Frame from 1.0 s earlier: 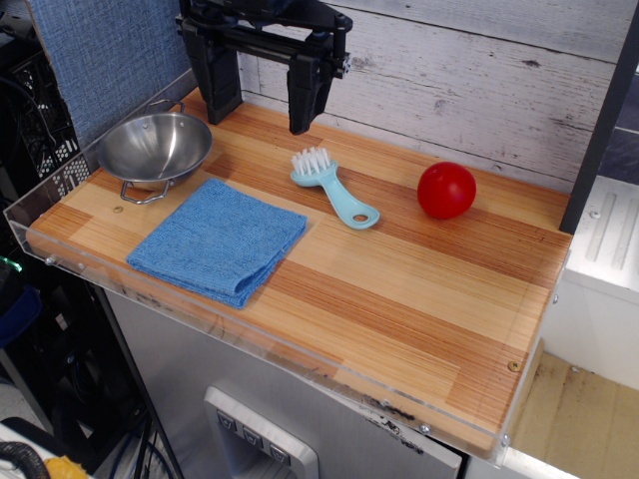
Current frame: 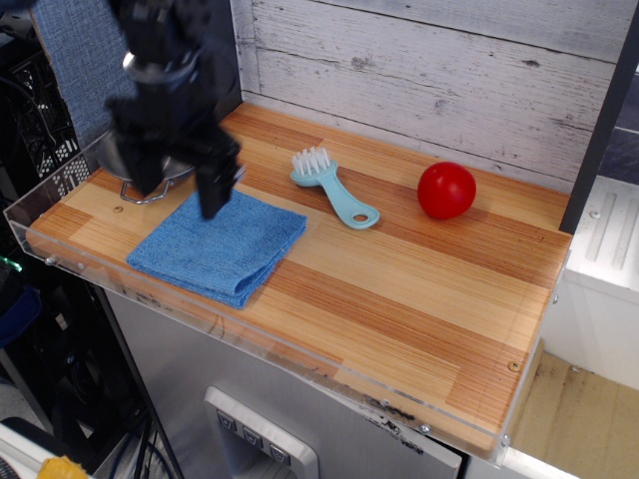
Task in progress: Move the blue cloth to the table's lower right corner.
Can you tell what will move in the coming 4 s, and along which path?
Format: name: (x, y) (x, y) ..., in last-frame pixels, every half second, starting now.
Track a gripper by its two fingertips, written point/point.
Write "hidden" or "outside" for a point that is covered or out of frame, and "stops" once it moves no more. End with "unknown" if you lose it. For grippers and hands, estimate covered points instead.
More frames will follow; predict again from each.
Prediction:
blue cloth: (218, 242) (218, 241) (218, 241) (281, 244) (417, 268) (465, 326) (454, 348) stops
light blue brush: (333, 188) (333, 188) (333, 188) (339, 185) (365, 174) (365, 174) hidden (365, 174) (365, 174)
red tomato: (446, 191) (446, 191) (446, 191) (447, 191) (449, 191) (466, 185) (462, 198) stops
black robot gripper: (146, 194)/(210, 219) (141, 241)/(195, 261) (141, 241)/(196, 261) (204, 239)/(260, 264) (332, 262)/(394, 289) (371, 331)/(444, 366) (309, 377)/(390, 429) (279, 342)/(362, 384) (250, 275)/(334, 316)

